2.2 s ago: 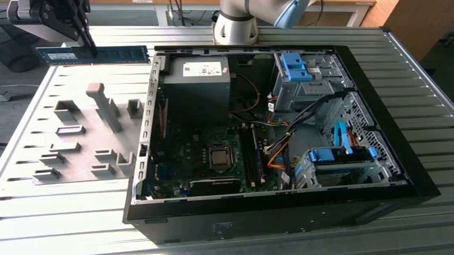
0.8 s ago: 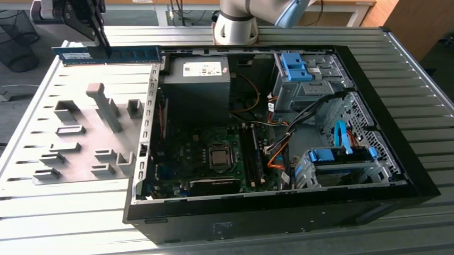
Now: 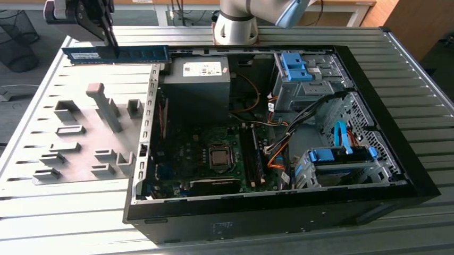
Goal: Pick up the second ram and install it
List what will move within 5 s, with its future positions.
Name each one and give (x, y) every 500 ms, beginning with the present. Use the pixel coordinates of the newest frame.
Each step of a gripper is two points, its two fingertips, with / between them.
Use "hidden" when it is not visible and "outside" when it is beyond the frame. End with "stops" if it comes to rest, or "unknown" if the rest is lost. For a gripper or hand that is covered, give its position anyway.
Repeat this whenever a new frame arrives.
blue RAM stick: (116, 55) (121, 55) (125, 55) (130, 55) (134, 55) (138, 55) (142, 54) (146, 54) (151, 54) (157, 54) (162, 54)
gripper: (112, 58)/(111, 60) (117, 58)/(116, 60) (121, 58)/(121, 60) (126, 58)/(125, 60) (130, 58)/(129, 60) (133, 58)/(132, 60) (136, 58)/(135, 60) (140, 58)/(140, 60) (146, 58)/(145, 60) (150, 58)/(150, 60) (155, 58)/(155, 60)

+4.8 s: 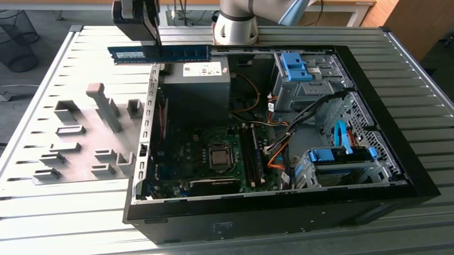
blue RAM stick: (160, 54) (165, 54) (169, 54) (174, 54) (179, 54) (184, 54) (189, 54) (195, 53) (201, 53) (209, 53) (217, 53)
gripper: (153, 58)/(153, 60) (158, 58)/(158, 60) (163, 58)/(163, 60) (168, 58)/(167, 60) (172, 58)/(172, 60) (177, 58)/(177, 60) (181, 57)/(181, 60) (188, 57)/(188, 59) (194, 57)/(194, 59) (200, 57)/(200, 59) (207, 57)/(207, 59)

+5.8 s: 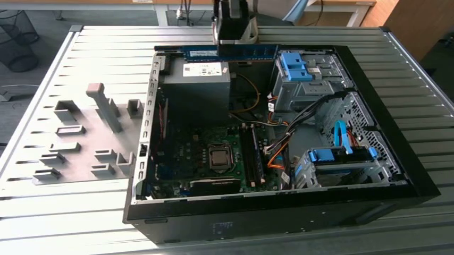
blue RAM stick: (231, 53) (236, 53) (240, 53) (245, 53) (246, 53) (246, 53) (247, 54) (248, 55) stops
gripper: (221, 57)/(221, 59) (232, 57)/(232, 59) (237, 57)/(237, 59) (239, 57)/(239, 59) (239, 57)/(240, 59) stops

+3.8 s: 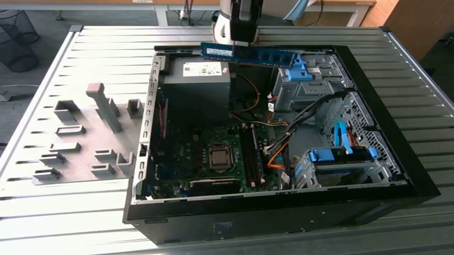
blue RAM stick: (248, 55) (249, 56) (249, 57) (249, 58) (249, 59) (249, 61) (249, 63) (249, 65) (249, 67) (248, 69) (248, 71)
gripper: (240, 58)/(240, 60) (241, 59)/(240, 61) (241, 59)/(240, 61) (241, 60)/(241, 62) (242, 60)/(241, 62) (242, 61)/(241, 63) (242, 62)/(241, 64) (243, 63)/(241, 65) (243, 65)/(241, 66) stops

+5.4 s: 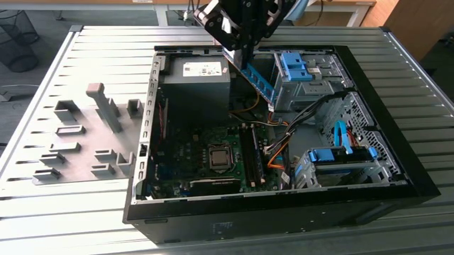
blue RAM stick: (248, 72) (248, 72) (248, 72) (248, 72) (248, 74) (248, 76) (248, 78) (247, 79) (246, 80) (244, 82) (244, 84)

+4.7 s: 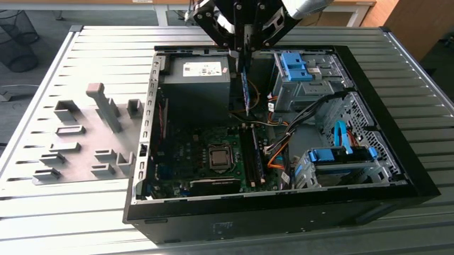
blue RAM stick: (244, 82) (245, 86) (246, 89) (246, 92) (246, 94) (245, 96) (245, 99) stops
gripper: (244, 73)/(242, 73) (244, 74)/(241, 74) (245, 77)/(242, 77) (245, 80)/(242, 80) (244, 82)/(242, 82) (244, 84)/(242, 84) (244, 87)/(241, 87) stops

